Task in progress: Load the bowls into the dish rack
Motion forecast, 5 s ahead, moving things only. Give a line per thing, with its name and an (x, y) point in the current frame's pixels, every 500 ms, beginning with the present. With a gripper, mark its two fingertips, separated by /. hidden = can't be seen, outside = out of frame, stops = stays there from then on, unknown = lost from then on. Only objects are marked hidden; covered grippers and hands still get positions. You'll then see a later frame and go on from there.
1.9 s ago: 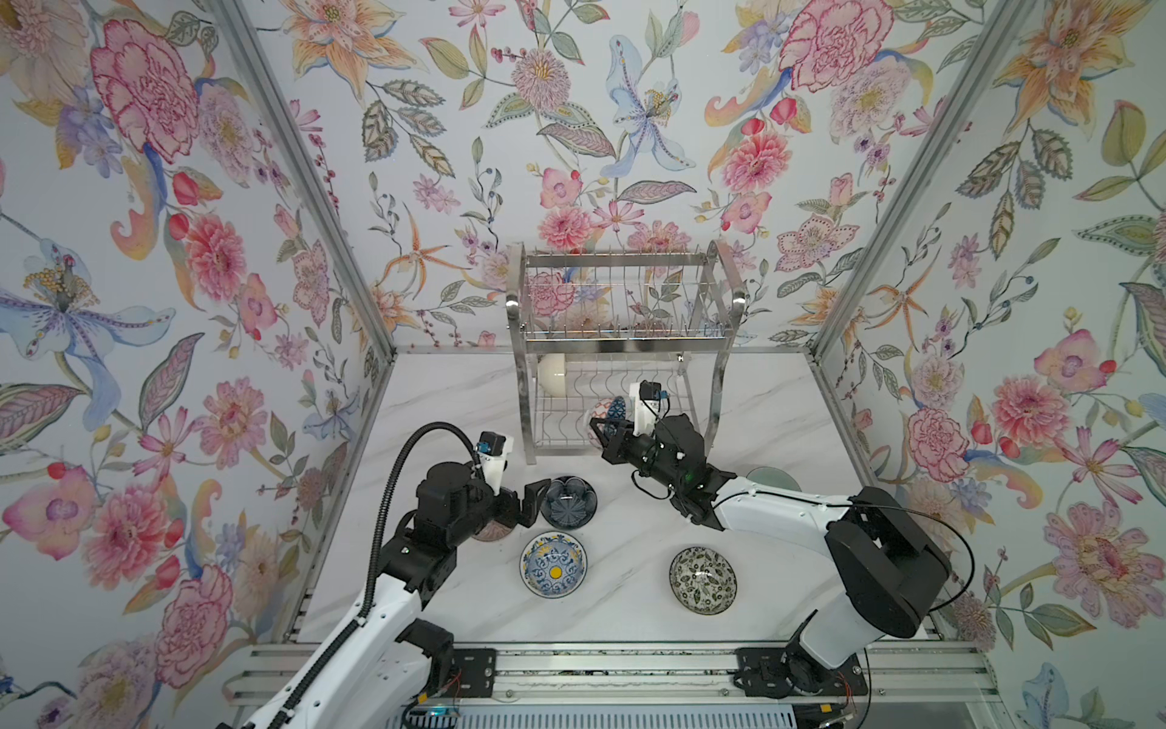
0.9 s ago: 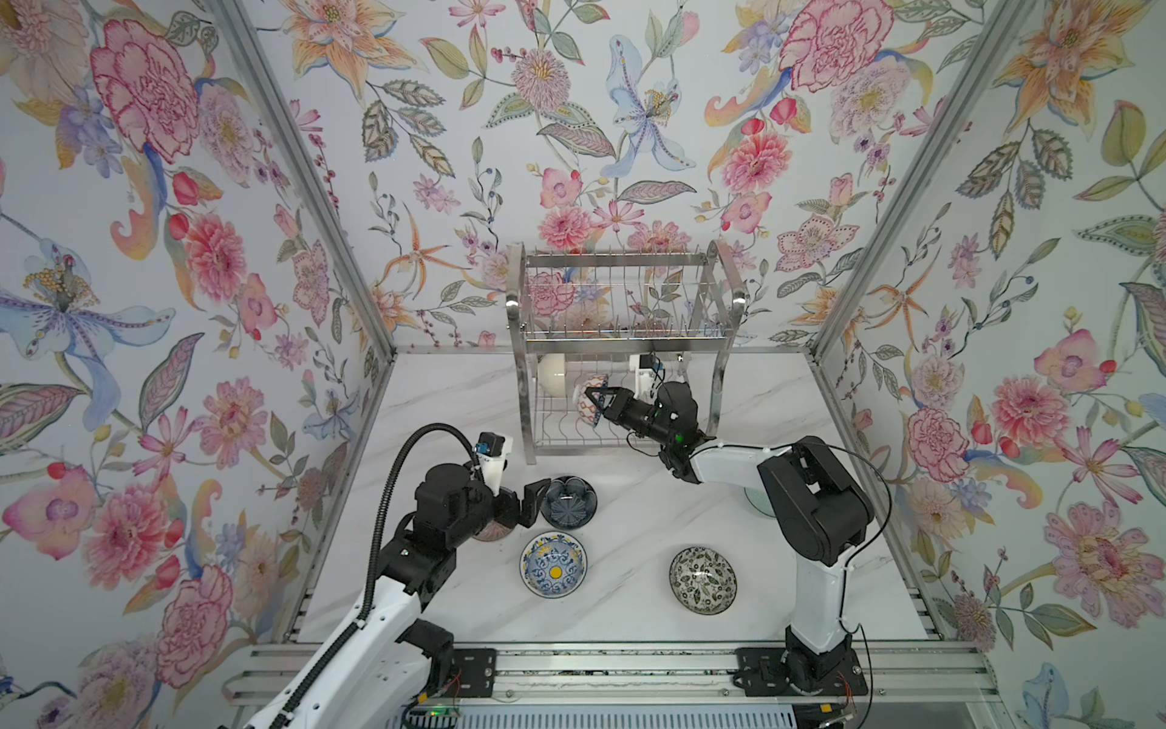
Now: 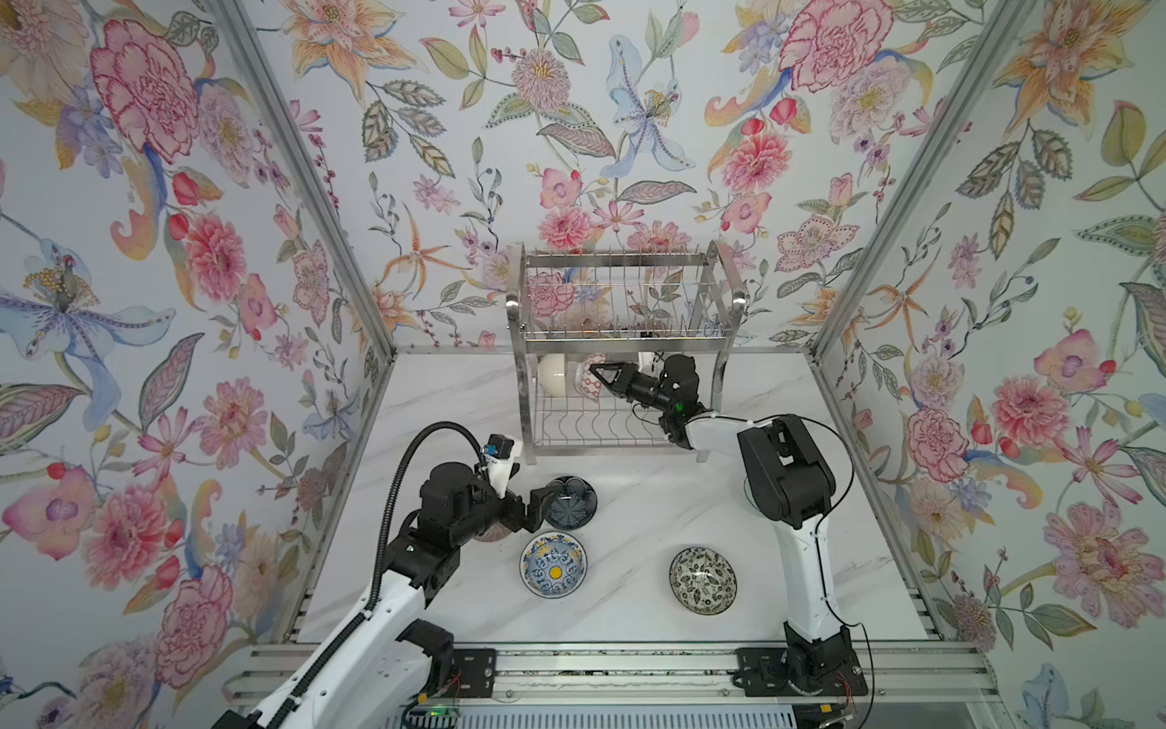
robot's left gripper: (520, 467)/(559, 489) (524, 467)/(561, 490) (524, 467)/(561, 490) (526, 467)/(562, 491) (526, 467)/(563, 491) (526, 467)/(563, 491) (526, 467)/(563, 492) (525, 467)/(562, 491) (508, 466)/(550, 484) (496, 468)/(540, 481) (493, 469)/(538, 479)
robot's right gripper: (590, 367)/(590, 368) (584, 361)/(584, 362) (581, 359)/(581, 360) (581, 358)/(582, 359) (581, 362)/(581, 363) (581, 362)/(582, 363) (581, 362)/(583, 364) (583, 361)/(587, 366) (592, 367)/(598, 374) (591, 382)/(598, 389) (584, 399)/(592, 405)

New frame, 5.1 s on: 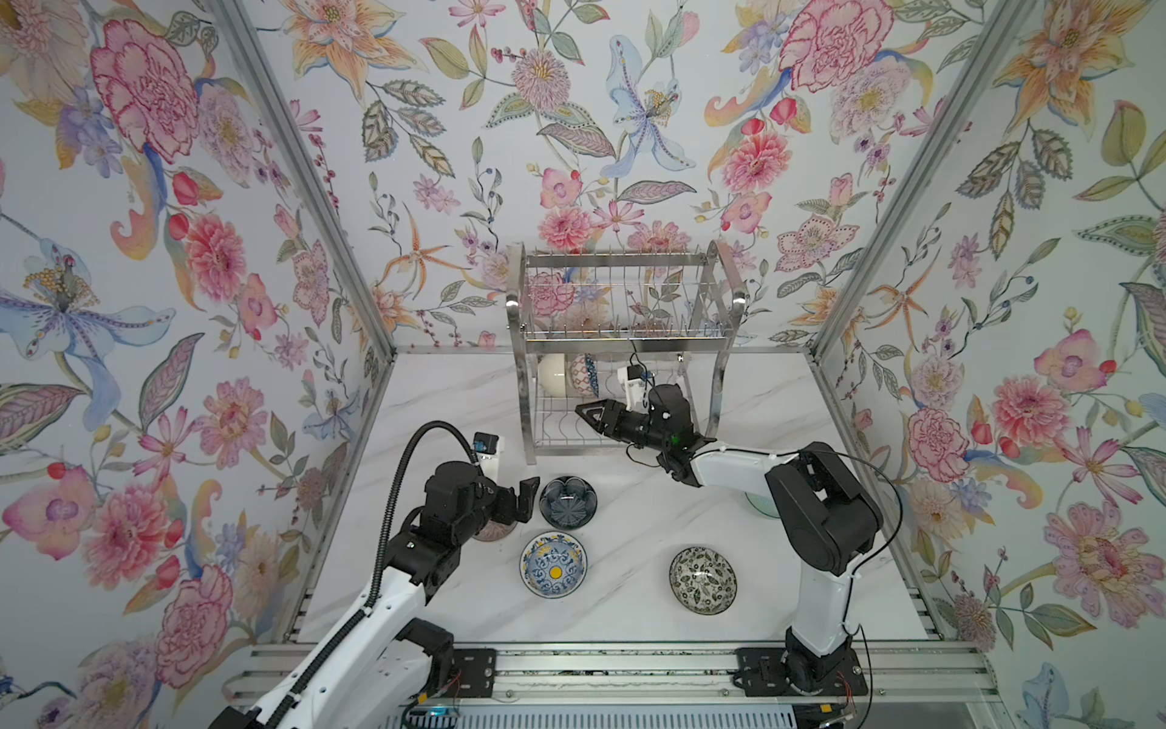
dark blue-grey bowl: (568, 501) (568, 501) (568, 501) (568, 501) (568, 501) (587, 501) (620, 501) (625, 501) (624, 502) (623, 503) hidden
robot's left gripper: (494, 470)/(538, 481) (494, 471)/(539, 482) (494, 473)/(539, 483) (494, 473)/(539, 484) (494, 473)/(539, 484) (494, 473)/(539, 483) (494, 473)/(539, 483) (497, 473)/(541, 485) (508, 476)/(549, 492) (469, 463)/(517, 467) (449, 468)/(499, 464)
robot's right gripper: (577, 409)/(586, 414) (567, 451)/(582, 449) (585, 489)/(603, 482) (584, 495)/(602, 487) (586, 499)/(595, 496) (611, 496)/(613, 495) (643, 501)/(651, 500) (650, 486)/(668, 483) (615, 505)/(635, 495) (599, 520)/(617, 507) (598, 524)/(614, 510)

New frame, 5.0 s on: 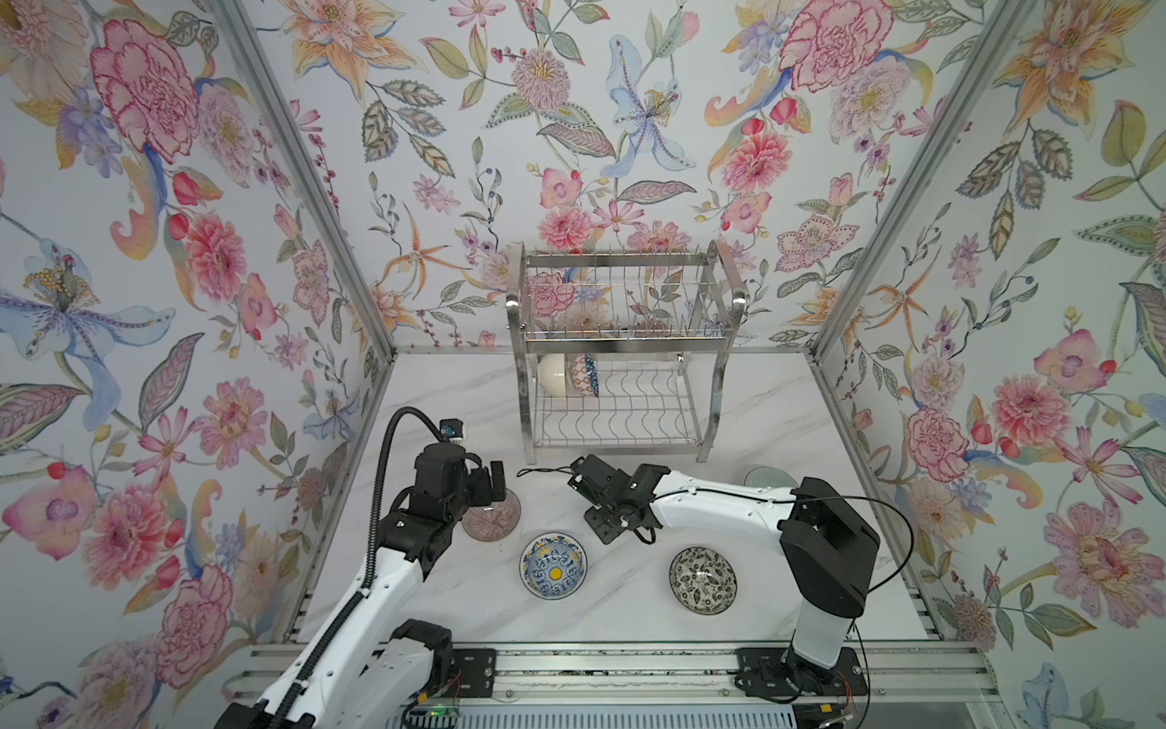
dark blue-grey bowl: hidden hidden hidden hidden hidden hidden (635, 457) (636, 421) (628, 398) (619, 383) (611, 379)
robot's left gripper: (450, 468)/(500, 465) (446, 467)/(497, 463) (453, 467)/(502, 464) (470, 460)/(517, 463) (487, 460)/(531, 469) (496, 461)/(537, 473) (499, 458)/(540, 473) (501, 458)/(542, 474) (506, 461)/(548, 480) stops
robot's right gripper: (598, 524)/(614, 510) (603, 522)/(613, 513) (607, 520)/(611, 516) (610, 517)/(612, 515) (610, 506)/(612, 504) (608, 491)/(611, 490) (608, 463)/(611, 463) (616, 419)/(618, 419) (618, 391)/(619, 392) (608, 364)/(610, 365) (609, 364)/(610, 365)

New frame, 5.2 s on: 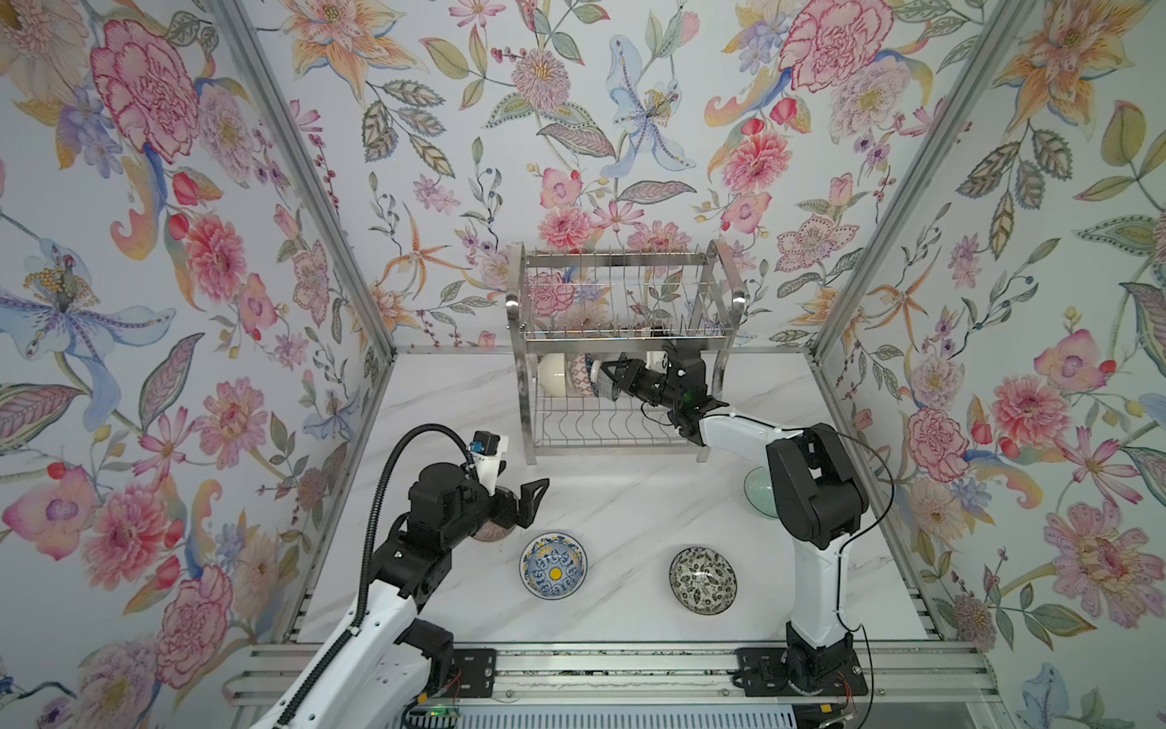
robot's left gripper: (506, 464)/(548, 482) (514, 466)/(553, 486) (522, 452)/(560, 477) (525, 437)/(563, 464) (528, 443)/(565, 472) (530, 445)/(566, 475) (530, 446)/(566, 476) (534, 448)/(569, 479) (535, 449)/(570, 480) (535, 448)/(570, 480) (520, 442)/(560, 469)

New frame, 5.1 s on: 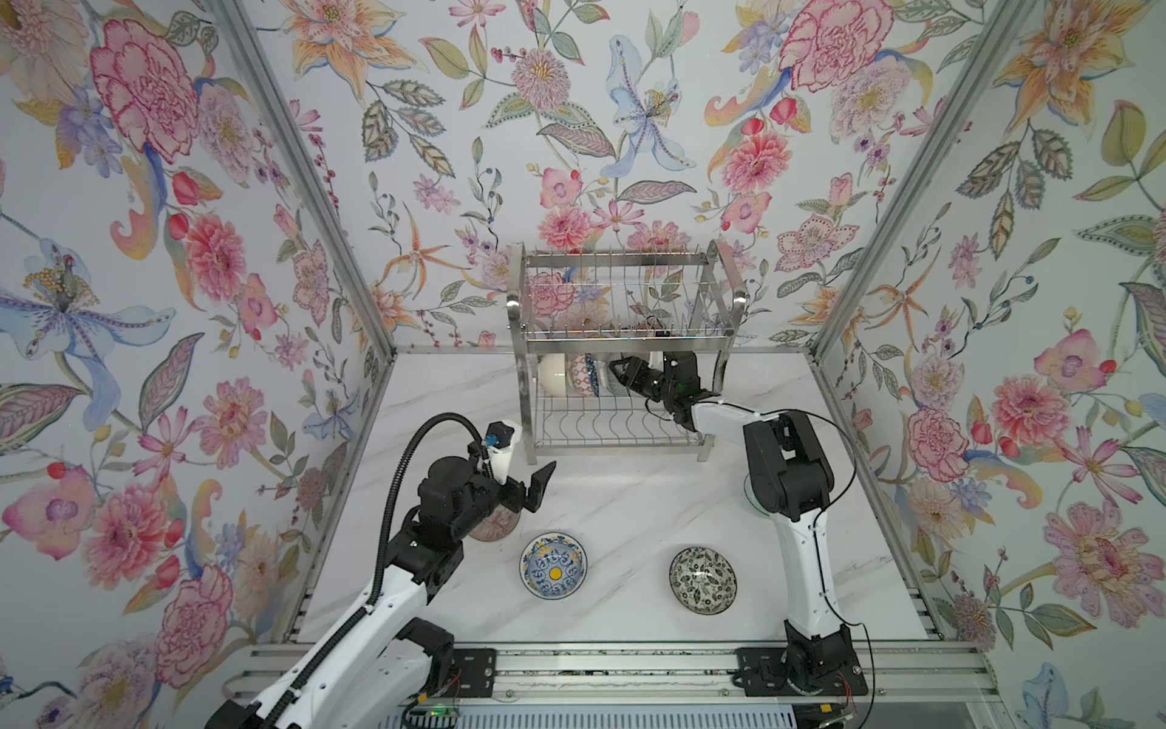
blue and yellow patterned bowl: (554, 565) (554, 565) (554, 565) (554, 565) (554, 565) (554, 565) (554, 565) (567, 552) (580, 538) (590, 530) (594, 530)
robot's left gripper: (511, 439)/(554, 464) (470, 435)/(522, 446) (455, 438)/(508, 444) (448, 440)/(501, 442) stops
robot's right gripper: (610, 364)/(622, 371) (609, 371)/(627, 378) (611, 384)/(631, 389) (602, 393)/(625, 394) (592, 427)/(618, 422) (570, 490)/(591, 473) (561, 537)/(577, 515) (565, 548)/(579, 527) (576, 539)/(591, 518) (615, 508)/(635, 493) (585, 521)/(601, 499)

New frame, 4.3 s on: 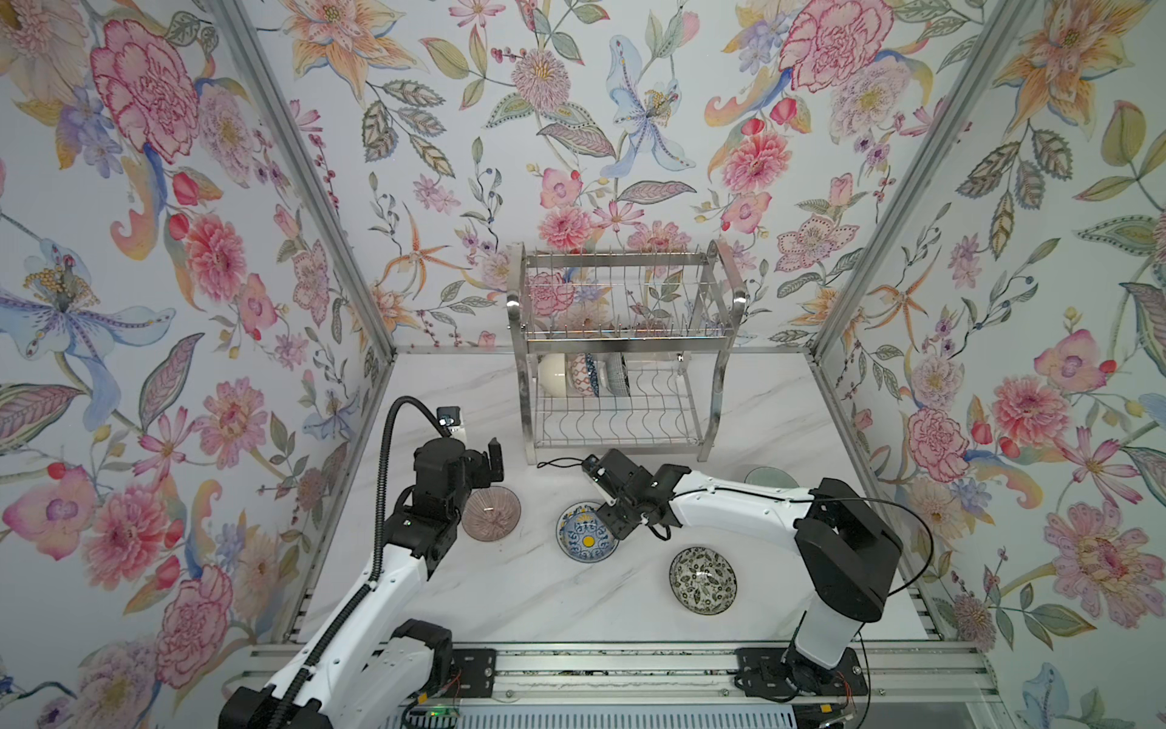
blue and yellow patterned bowl: (588, 530) (592, 530) (596, 530) (599, 530) (599, 527) (600, 524) (601, 522) (601, 520) (601, 518) (605, 512) hidden
robot's left gripper: (442, 444)/(494, 441) (443, 444)/(494, 441) (445, 443)/(496, 441) (460, 438)/(510, 442) (487, 437)/(532, 448) stops
robot's right gripper: (606, 520)/(625, 503) (595, 501)/(615, 484) (585, 550)/(595, 524) (588, 564)/(594, 536) (588, 561)/(593, 536) (591, 557)/(594, 539) (593, 553)/(595, 540) (595, 549)/(596, 541) (596, 545)/(597, 541) (594, 536)/(594, 534) (602, 518)/(603, 516)

